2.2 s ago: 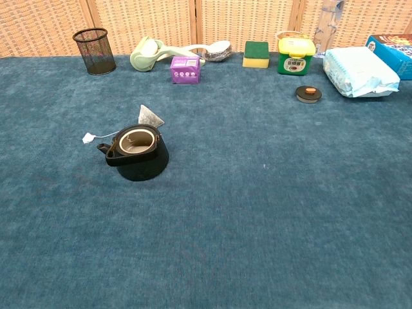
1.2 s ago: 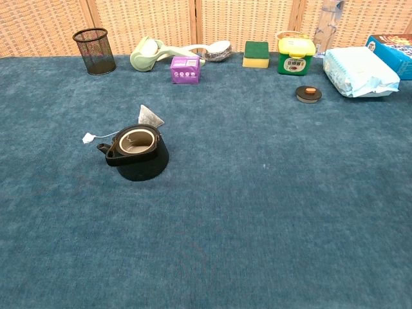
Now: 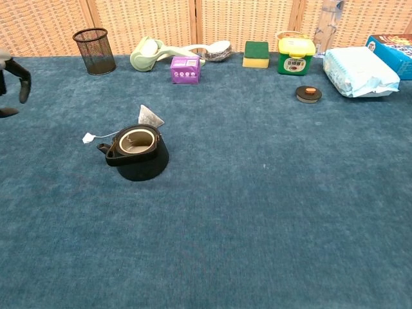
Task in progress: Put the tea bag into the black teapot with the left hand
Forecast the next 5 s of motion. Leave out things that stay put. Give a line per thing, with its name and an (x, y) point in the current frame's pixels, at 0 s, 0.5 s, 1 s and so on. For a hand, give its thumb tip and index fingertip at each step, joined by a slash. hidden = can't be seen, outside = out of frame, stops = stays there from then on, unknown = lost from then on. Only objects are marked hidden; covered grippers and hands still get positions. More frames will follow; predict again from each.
left robot hand: (17, 111)/(23, 102) (64, 125)/(68, 117) (84, 134)/(88, 126) (85, 135)/(87, 130) (85, 136)/(86, 131) (87, 137)/(89, 131) (93, 137)/(95, 132) (100, 136)/(102, 131) (102, 137)/(104, 133) (106, 136)/(107, 132) (107, 135)/(107, 132)

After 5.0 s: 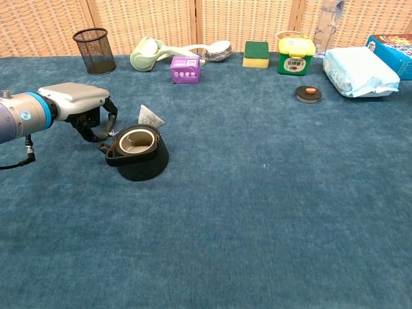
pyramid tea bag: (149, 118) (149, 118) (149, 117) (113, 120) (153, 108) (153, 123) (148, 123) (136, 132) (136, 138) (137, 140) (138, 140)
left robot hand: (107, 135)/(107, 132) (109, 123)/(108, 120) (109, 79)/(109, 76) (107, 41)/(106, 37) (115, 27)/(114, 23) (118, 32)/(116, 28) (115, 38)/(114, 33) (106, 40)/(105, 35) (104, 54)/(104, 50) (102, 81)/(101, 77) (81, 116)/(80, 113)

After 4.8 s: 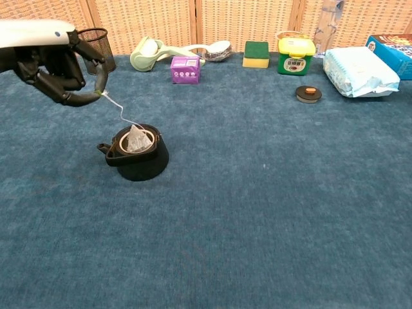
left robot hand: (100, 95)/(99, 92) (65, 124)/(74, 116) (41, 121)/(79, 95) (51, 122)/(101, 114) (86, 133)/(128, 135) (104, 141)/(141, 143) (100, 128)/(140, 132) (97, 123)/(138, 128) (104, 135)/(143, 139) (109, 135)/(145, 141) (108, 133)/(144, 139)

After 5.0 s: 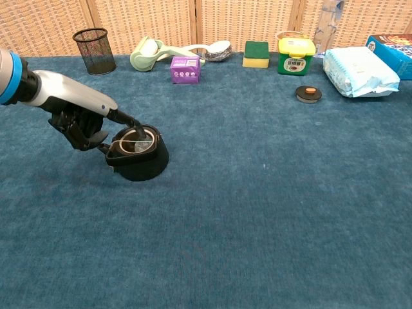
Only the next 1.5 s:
left robot hand: (107, 133)/(144, 139) (94, 111)/(138, 112) (61, 80)/(107, 71) outside

